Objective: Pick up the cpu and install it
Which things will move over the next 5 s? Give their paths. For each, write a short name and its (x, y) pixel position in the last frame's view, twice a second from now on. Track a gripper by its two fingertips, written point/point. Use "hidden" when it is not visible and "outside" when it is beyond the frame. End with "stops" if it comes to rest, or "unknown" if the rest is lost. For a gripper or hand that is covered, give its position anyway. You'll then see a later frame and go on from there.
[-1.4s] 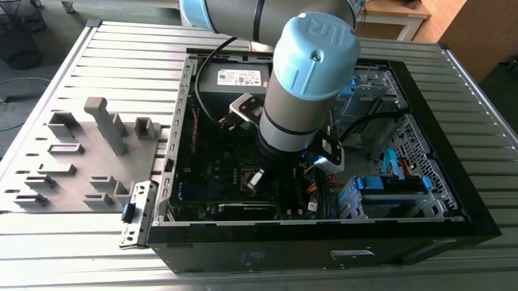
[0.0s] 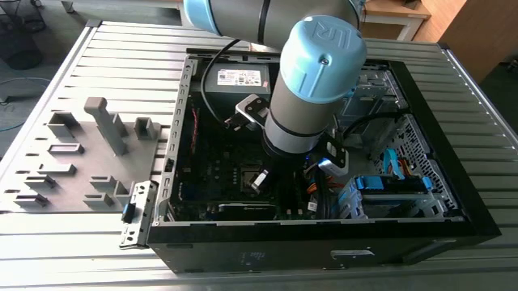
gripper: (273, 187)/(273, 188) (273, 187)/(273, 187) (273, 186)/(273, 186) (273, 185)/(273, 185) (273, 184)/(273, 184) (273, 185)/(273, 185) (274, 182)/(274, 182) (275, 177)/(275, 177) (276, 172)/(276, 172) (275, 171)/(275, 171) (265, 171)/(264, 172)

